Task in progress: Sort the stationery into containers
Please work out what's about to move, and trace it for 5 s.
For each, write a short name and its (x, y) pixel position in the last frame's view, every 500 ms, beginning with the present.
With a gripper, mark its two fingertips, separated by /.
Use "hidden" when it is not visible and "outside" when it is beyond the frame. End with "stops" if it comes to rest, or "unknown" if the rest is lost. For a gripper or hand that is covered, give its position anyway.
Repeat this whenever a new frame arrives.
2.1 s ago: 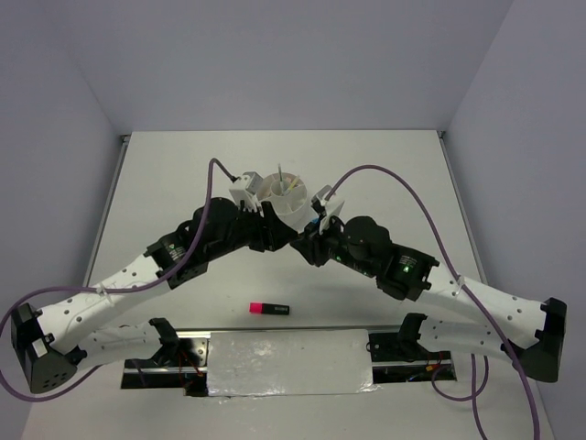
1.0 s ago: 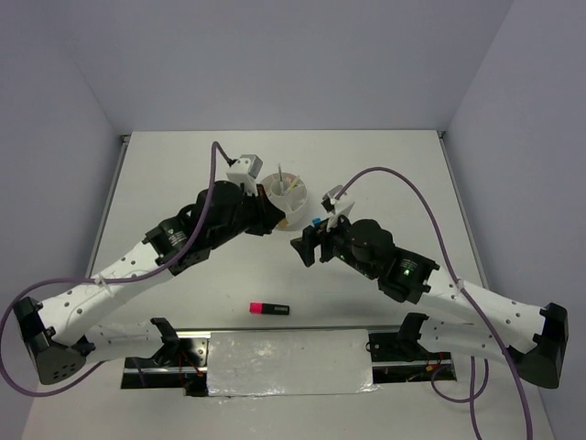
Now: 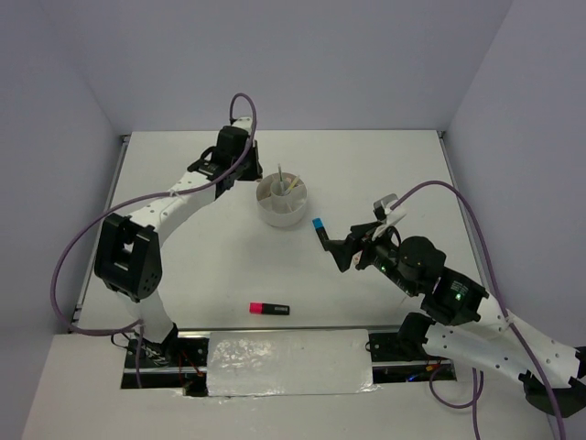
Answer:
small yellow eraser: hidden (266, 179) (266, 189) stops
robot's left gripper: (259, 169)/(259, 169) (264, 172)/(264, 172) (256, 175)/(273, 176) (248, 175)/(268, 175) (203, 190)/(233, 186) (193, 237)/(223, 238) (198, 235)/(228, 239) stops
robot's right gripper: (325, 240)/(349, 227) (325, 241)/(349, 227) (325, 241)/(350, 227) (326, 241)/(351, 228) (337, 234)/(367, 233) (343, 250)/(370, 249) (349, 258)/(374, 257) (352, 257)/(370, 256) (352, 258)/(369, 257) (322, 234)/(337, 228) (292, 211)/(303, 200)

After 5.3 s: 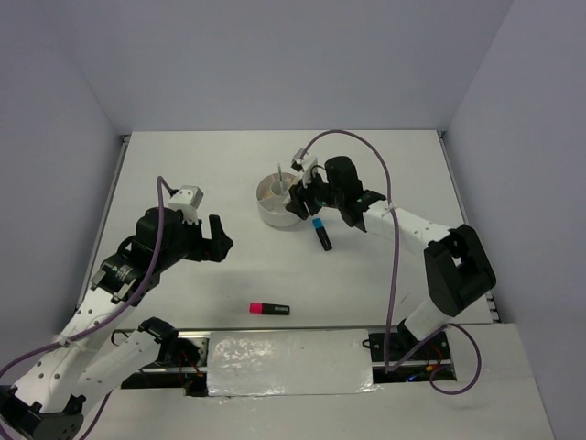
blue-capped black highlighter: (322, 235) (322, 235) (322, 235) (322, 235) (322, 235) (322, 235) (322, 235) (326, 234) (330, 233) (332, 233) (302, 252)
robot's left gripper: (202, 236)/(231, 241) (203, 235)/(232, 240) (204, 235)/(233, 240) (204, 235)/(233, 241) (204, 235)/(233, 241) (204, 235)/(233, 241) (203, 235)/(232, 240) (203, 235)/(233, 240) (203, 235)/(233, 240) (209, 235)/(237, 240) (261, 237)/(283, 238)
robot's right gripper: (286, 207)/(296, 195) (288, 204)/(298, 192) (289, 198)/(299, 185) (291, 198)/(300, 186) (289, 201)/(301, 187) (297, 197)/(312, 183) (321, 224)/(337, 218) (321, 243)/(335, 238) (321, 237)/(329, 235) (331, 245)/(339, 243) (290, 259)/(297, 254)

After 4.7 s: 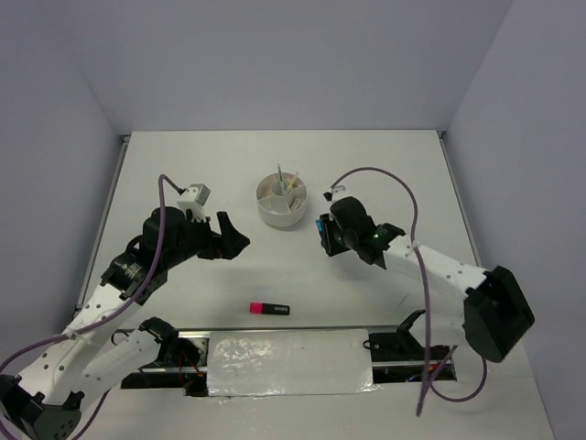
blue-capped black highlighter: (325, 236) (290, 261) (285, 258) (279, 245) (264, 207) (266, 196) (269, 201) (271, 207) stops
robot's left gripper: (222, 236)/(248, 239) (269, 235)/(291, 235) (274, 233)/(281, 233) (274, 227)/(279, 227) (255, 188)/(261, 188) (256, 176)/(262, 175) (259, 177)/(264, 176) (249, 186)/(272, 182) (206, 181)/(237, 173) (184, 229)/(216, 228) (185, 235)/(217, 235)
robot's right gripper: (322, 243)/(330, 241) (285, 262)/(292, 256) (279, 260)/(286, 254) (274, 259)/(302, 239) (313, 242)/(344, 234) (317, 249)/(349, 240) (315, 254)/(345, 243) (298, 267)/(326, 248) (281, 305)/(297, 278) (275, 318)/(282, 296) (273, 310)/(275, 304)

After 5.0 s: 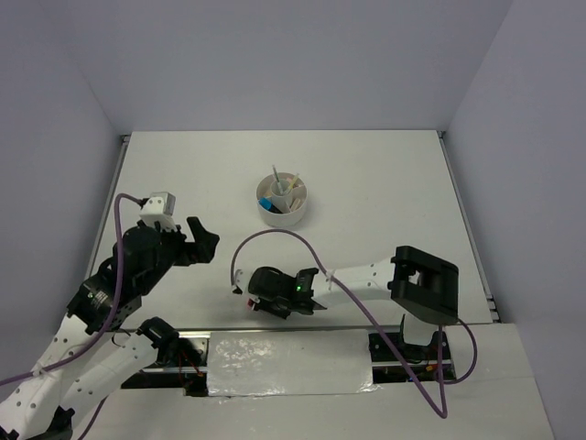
pink-capped black highlighter: (267, 307) (268, 287) (273, 272) (279, 263) (277, 251) (274, 221) (272, 206) stops
robot's left gripper: (186, 235)/(217, 235) (212, 242)/(238, 244) (252, 247)/(265, 249) (264, 252)/(272, 253) (270, 250)/(273, 251) (265, 205)/(270, 204) (258, 190)/(263, 189) (261, 190)/(267, 189) (249, 196)/(273, 191) (191, 191)/(223, 182) (133, 218)/(171, 208)
robot's right gripper: (273, 309)/(275, 304) (271, 299)/(275, 291) (277, 276)/(282, 268) (280, 274)/(286, 266) (274, 280)/(296, 254) (306, 258)/(336, 241) (319, 259)/(349, 244) (321, 261)/(351, 246) (322, 261)/(352, 246) (340, 244)/(372, 233) (381, 221)/(415, 215)

